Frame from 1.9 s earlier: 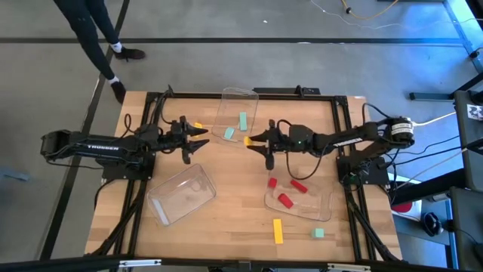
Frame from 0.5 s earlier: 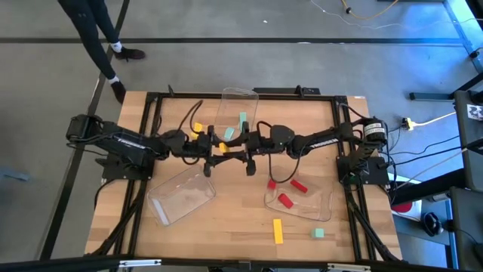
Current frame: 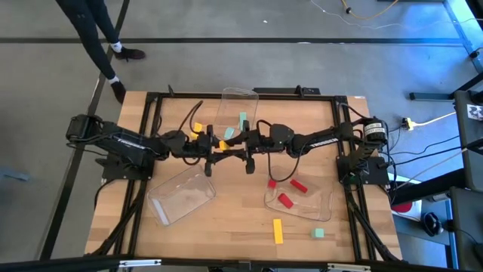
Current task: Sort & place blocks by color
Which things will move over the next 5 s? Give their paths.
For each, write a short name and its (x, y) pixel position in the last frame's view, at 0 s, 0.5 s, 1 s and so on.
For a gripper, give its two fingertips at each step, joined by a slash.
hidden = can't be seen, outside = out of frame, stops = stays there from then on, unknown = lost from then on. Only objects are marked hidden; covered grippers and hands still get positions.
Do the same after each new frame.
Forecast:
short yellow block: (223, 145) (220, 141) (202, 137) (202, 139) (202, 141) (202, 141) (202, 141) (202, 143) (202, 144) (200, 156) (189, 185)
robot's left gripper: (234, 146)/(234, 152) (229, 142)/(230, 148) (211, 135)/(211, 141) (210, 142)/(211, 147) (210, 141)/(211, 147) (210, 141)/(211, 147) (210, 142)/(211, 148) (211, 145)/(211, 151) (211, 145)/(211, 151) (211, 155)/(209, 161) (193, 186)/(191, 192)
robot's right gripper: (223, 153)/(223, 146) (227, 155)/(227, 138) (257, 139)/(261, 124) (261, 137)/(265, 122) stops

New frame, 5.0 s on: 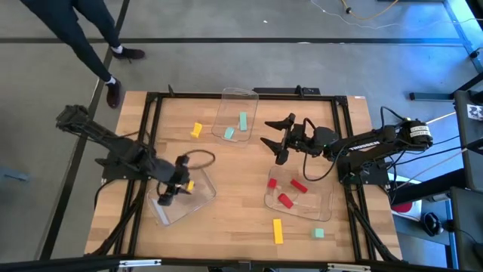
short yellow block: (189, 185) (192, 193) (195, 194) stops
robot's left gripper: (193, 186)/(191, 192) (190, 188)/(189, 196) (197, 173)/(195, 183) (199, 161)/(199, 172) (200, 151)/(201, 162) (201, 117)/(206, 124) (193, 126)/(200, 129) (190, 128)/(197, 131) (194, 130)/(201, 134) (194, 130)/(198, 133) (194, 123)/(197, 125)
robot's right gripper: (260, 138)/(264, 123) (260, 137)/(265, 122) (263, 112)/(271, 100) (249, 103)/(255, 86) (246, 113)/(253, 96) (250, 111)/(258, 96) stops

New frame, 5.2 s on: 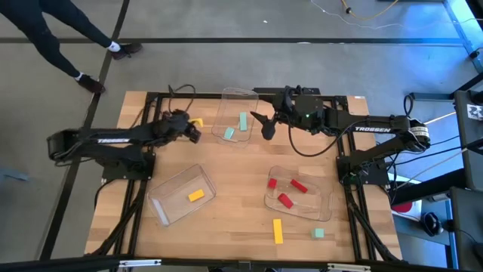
yellow arch block: (195, 122) (199, 129) (200, 164) (192, 187) (187, 190) (186, 186) stops
robot's left gripper: (191, 120)/(194, 122) (195, 124)/(197, 127) (202, 160)/(202, 164) (187, 183)/(188, 187) (184, 182)/(187, 186) (184, 177)/(187, 185) (202, 149)/(205, 157) (218, 144)/(218, 152) stops
robot's right gripper: (250, 112)/(259, 97) (254, 118)/(262, 104) (258, 133)/(264, 118) (258, 134)/(264, 119) (258, 134)/(264, 119) (258, 134)/(264, 119) (265, 139)/(271, 124) (261, 151)/(266, 136) (266, 183)/(272, 168) (273, 225)/(285, 212) (275, 249)/(290, 240)

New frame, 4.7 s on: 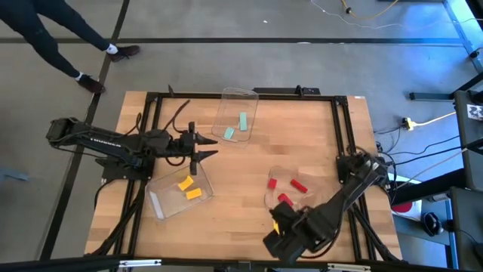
long yellow block: (278, 231) (278, 231) (278, 231) (278, 231) hidden (253, 202) (239, 169) (237, 152) (235, 149) (222, 167) (203, 185)
robot's left gripper: (218, 143)/(218, 151) (217, 143)/(218, 151) (217, 143)/(218, 151) (217, 144)/(218, 152) (217, 144)/(218, 152) (217, 144)/(218, 152) (217, 145)/(218, 152) (218, 147)/(218, 155) (218, 146)/(218, 154) (215, 132)/(217, 139) (216, 134)/(218, 141)
robot's right gripper: (275, 236)/(288, 224) (274, 248)/(290, 241) (272, 240)/(286, 234) (272, 239)/(283, 234) (273, 237)/(277, 233) (258, 210)/(262, 204) (242, 178)/(244, 172) (241, 154)/(242, 148) (239, 154)/(239, 148) (227, 177)/(226, 170) (208, 192)/(206, 186)

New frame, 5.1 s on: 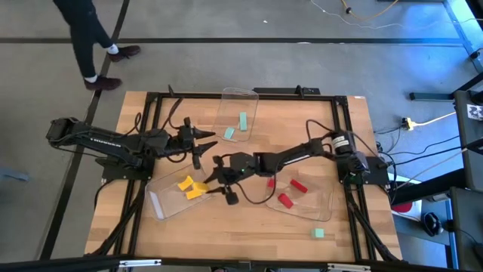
long yellow block: (201, 187) (194, 200) stops
robot's right gripper: (206, 193)/(204, 185) (212, 195)/(208, 182) (246, 168)/(245, 155) (262, 160)/(262, 147) (268, 187)/(265, 176) (302, 253)/(310, 245) (318, 247)/(331, 244) (315, 236)/(328, 234) (314, 233)/(325, 232) (318, 237)/(325, 235) (268, 236)/(271, 230)

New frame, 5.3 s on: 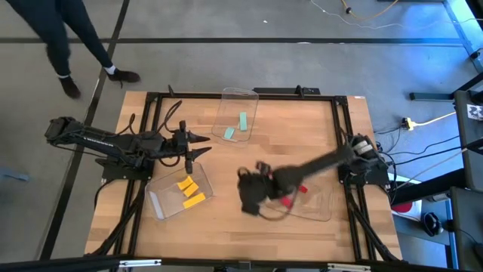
teal block: hidden (231, 165) (230, 141) (234, 130) (238, 122) (238, 124) (237, 133) (236, 138) stops
robot's right gripper: (246, 194)/(248, 187) (229, 169)/(229, 163) (229, 146)/(229, 139) (228, 141)/(228, 134) (239, 125)/(242, 121) (236, 128)/(240, 124) (235, 129)/(240, 124) (238, 130)/(242, 123) (268, 137)/(269, 129) stops

